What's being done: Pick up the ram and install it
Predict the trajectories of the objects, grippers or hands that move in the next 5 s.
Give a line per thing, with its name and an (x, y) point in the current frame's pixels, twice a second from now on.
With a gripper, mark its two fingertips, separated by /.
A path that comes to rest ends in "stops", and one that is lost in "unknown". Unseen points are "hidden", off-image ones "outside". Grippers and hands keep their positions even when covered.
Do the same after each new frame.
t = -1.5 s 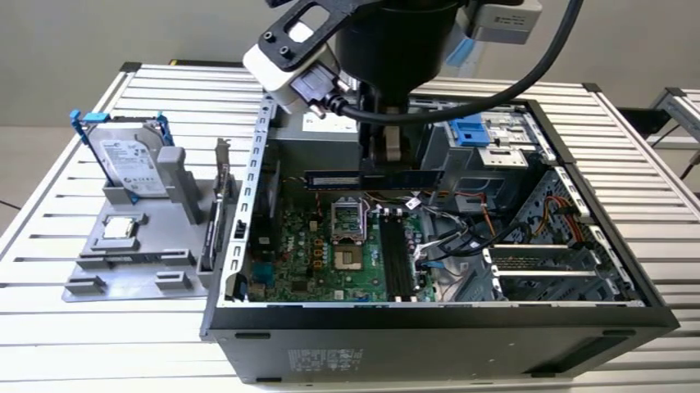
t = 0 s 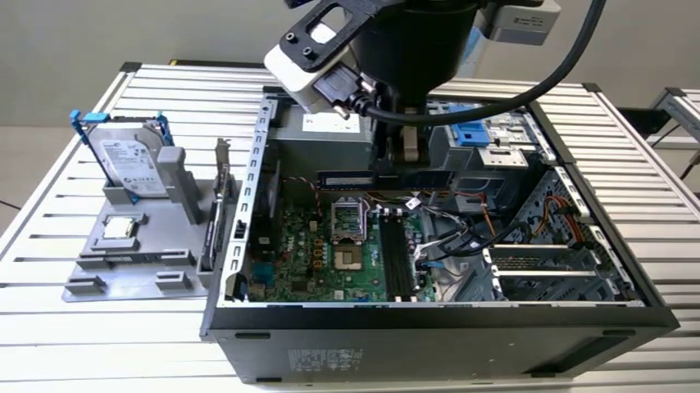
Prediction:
blue RAM stick: (385, 180) (390, 180) (395, 181) (398, 181) (399, 180) (400, 180) (400, 180) (404, 180) (409, 180) (415, 180) (420, 180)
gripper: (383, 184)/(383, 184) (388, 184)/(388, 184) (392, 184)/(392, 184) (395, 184)/(395, 184) (395, 185)/(395, 185) (395, 185)/(395, 185) (395, 185)/(395, 185) (399, 185)/(399, 185) (406, 185)/(406, 185) (411, 185)/(411, 185) (417, 185)/(417, 185)

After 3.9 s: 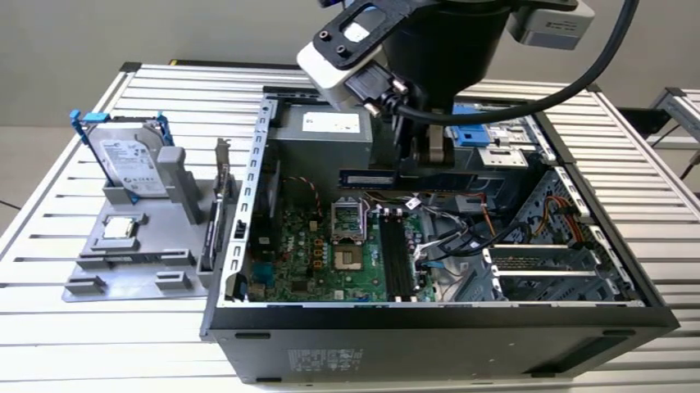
blue RAM stick: (408, 180) (414, 180) (419, 180) (423, 179) (427, 178) (431, 175) (437, 173) (443, 173) (448, 172) stops
gripper: (404, 185)/(404, 185) (410, 185)/(410, 185) (416, 185)/(416, 185) (420, 184)/(420, 184) (424, 182)/(424, 182) (427, 179)/(427, 179) (433, 177)/(433, 177) (441, 177)/(441, 177) (444, 176)/(444, 176) stops

